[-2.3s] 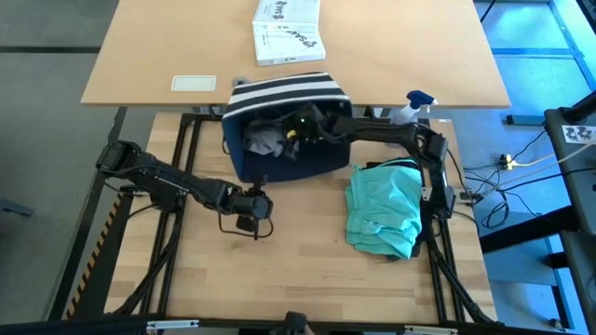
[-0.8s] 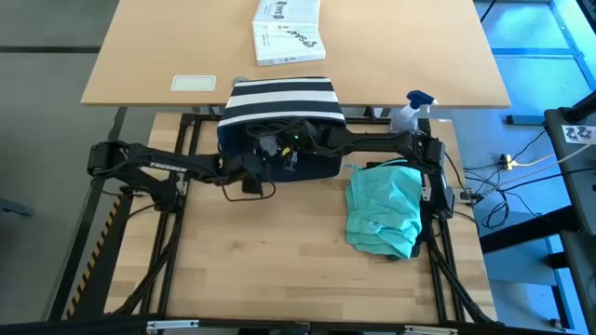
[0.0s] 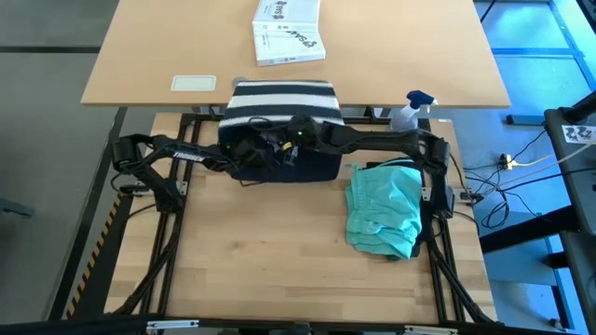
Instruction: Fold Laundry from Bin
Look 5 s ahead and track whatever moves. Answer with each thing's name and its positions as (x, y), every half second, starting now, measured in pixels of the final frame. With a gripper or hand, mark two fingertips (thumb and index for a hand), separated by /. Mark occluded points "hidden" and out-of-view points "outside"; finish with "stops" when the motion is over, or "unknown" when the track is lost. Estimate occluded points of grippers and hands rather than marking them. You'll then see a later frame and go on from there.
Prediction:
navy and white striped fabric bin: (281, 131) (288, 122) (291, 111) (294, 101) (292, 101) (290, 117) stops
gray garment: (270, 142) (278, 144) (278, 153) (272, 156) (253, 151) (226, 152) (203, 136) (198, 144) stops
human hand: outside outside (331, 308)/(345, 294) (340, 293)/(357, 279) (343, 292)/(359, 277) outside outside outside outside outside outside
robot's left gripper: (268, 143)/(269, 144) (275, 152)/(275, 152) (268, 175)/(268, 175) (252, 147)/(252, 147) (241, 158)/(241, 158) (192, 113)/(192, 113) (154, 82)/(154, 82) (155, 93)/(155, 93) (161, 87)/(161, 87) stops
robot's right gripper: (278, 142)/(285, 124) (288, 113)/(299, 95) (301, 92)/(314, 76) (313, 67)/(328, 53) (306, 55)/(321, 37) (298, 71)/(306, 51) (268, 137)/(268, 116) (242, 151)/(240, 135) (253, 149)/(253, 148) (265, 160)/(263, 150) (238, 158)/(242, 130)

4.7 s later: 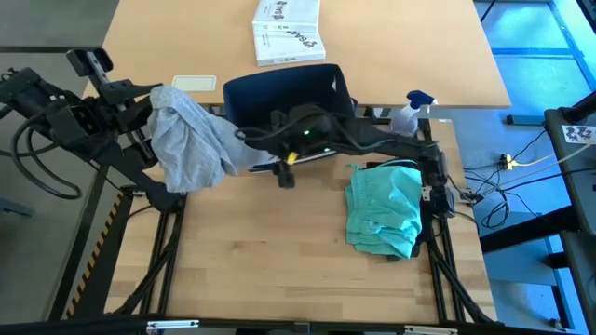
navy and white striped fabric bin: (290, 117) (290, 117) (290, 117) (290, 117) (290, 117) (290, 117) (290, 117) (292, 111) (292, 99) (298, 94) (310, 100)
gray garment: (197, 142) (199, 140) (216, 137) (238, 169) (258, 210) (271, 237) (275, 246) stops
robot's left gripper: (161, 88)/(161, 88) (166, 92)/(166, 92) (169, 91)/(169, 91) (173, 95)/(173, 95) (231, 170)/(231, 177) (253, 213)/(252, 218) (258, 203)/(258, 209) (260, 155)/(263, 163) (258, 114)/(262, 120) (266, 120)/(270, 126) (273, 145)/(276, 151)
robot's right gripper: (255, 167)/(253, 147) (238, 147)/(240, 131) (255, 111)/(256, 110) (287, 145)/(287, 144) (275, 190)/(275, 190) (271, 215)/(271, 215) (276, 221)/(276, 216) (277, 223)/(276, 210) stops

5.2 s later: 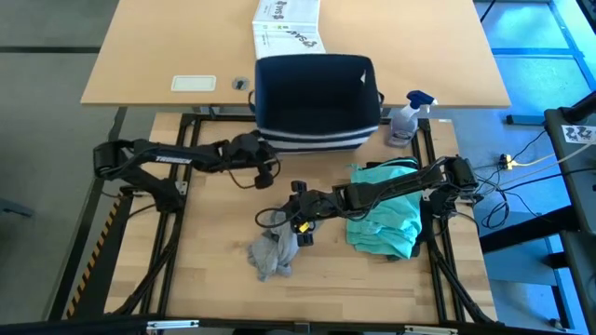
navy and white striped fabric bin: (316, 103) (320, 107) (320, 107) (324, 103) (309, 91) (294, 78) (286, 71) stops
gray garment: (275, 245) (275, 245) (275, 245) (275, 245) (275, 245) (275, 245) (275, 245) (275, 245) (277, 242) (279, 236) (288, 212)
robot's left gripper: (279, 154)/(281, 161) (271, 165)/(271, 174) (267, 143)/(269, 153) (272, 133)/(274, 145) (274, 138)/(274, 138) (259, 117)/(259, 117) (246, 100)/(248, 103) (230, 87)/(238, 97) (242, 130)/(247, 142) (251, 213)/(250, 218) (259, 220)/(258, 225)
robot's right gripper: (280, 223)/(279, 211) (281, 223)/(280, 211) (279, 223)/(278, 210) (280, 223)/(279, 211) (280, 223)/(279, 211) (281, 223)/(280, 211) (281, 223)/(280, 211) (281, 223)/(280, 211) (282, 216)/(282, 204) (287, 193)/(291, 182) (296, 158)/(302, 148)

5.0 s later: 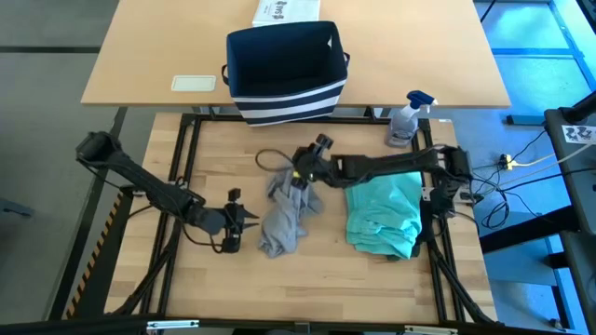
gray garment: (288, 212) (293, 195) (295, 197) (296, 197) (296, 198) (296, 199) (295, 198) (290, 195) stops
robot's left gripper: (259, 220)/(258, 225) (264, 227)/(263, 232) (266, 220)/(266, 225) (267, 208)/(270, 222) (268, 204)/(272, 213) (269, 210)/(271, 218) (270, 212)/(270, 212) (271, 210)/(271, 210) (264, 185)/(264, 185) (268, 187)/(268, 187) (273, 184)/(273, 184)
robot's right gripper: (296, 158)/(302, 148) (297, 144)/(302, 134) (300, 151)/(305, 140) (301, 153)/(305, 141) (298, 156)/(302, 145) (297, 156)/(301, 144) (308, 173)/(310, 161) (309, 197)/(309, 185) (299, 194)/(300, 182) (288, 188)/(291, 176) (279, 188)/(282, 177)

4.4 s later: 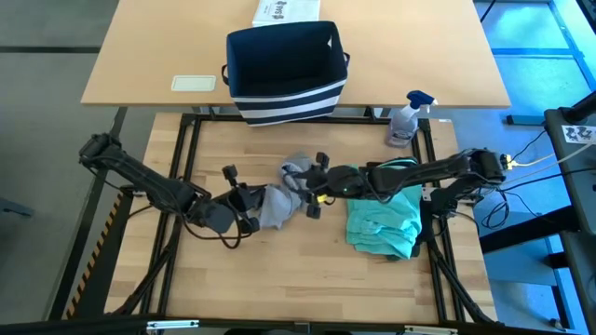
robot's left gripper: (267, 187)/(267, 187) (272, 183)/(272, 183) (274, 184)/(274, 184) (283, 182)/(283, 182) (282, 183)/(282, 183) (278, 181)/(278, 181) (282, 189)/(282, 189) stops
robot's right gripper: (290, 189)/(293, 177) (282, 187)/(286, 175) (273, 190)/(276, 178) (274, 188)/(278, 177) (284, 183)/(288, 173) (300, 173)/(306, 163) (302, 170)/(308, 160) (303, 177)/(307, 166) (295, 191)/(299, 178) (281, 194)/(285, 178) (285, 189)/(289, 176)

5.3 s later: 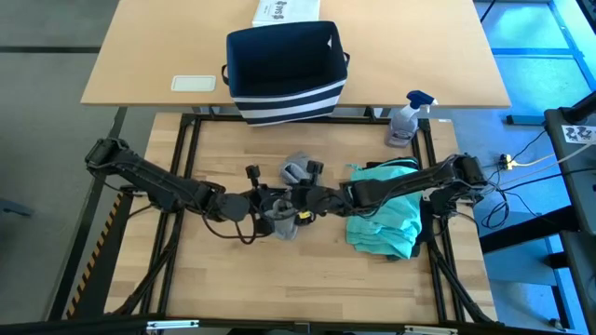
robot's left gripper: (287, 191)/(287, 191) (268, 185)/(269, 191) (257, 199)/(259, 210) (267, 203)/(269, 214) (271, 196)/(274, 205) (267, 185)/(273, 193) (264, 181)/(269, 186) (268, 184)/(268, 184) (264, 179)/(264, 179) stops
robot's right gripper: (287, 185)/(287, 184) (291, 177)/(291, 176) (290, 178)/(290, 177) (288, 178)/(288, 177) (282, 167)/(283, 166) (282, 168)/(283, 167) (291, 169)/(292, 168) (306, 171)/(306, 170) (317, 172)/(317, 163) (299, 200)/(298, 182) (281, 205)/(282, 188)

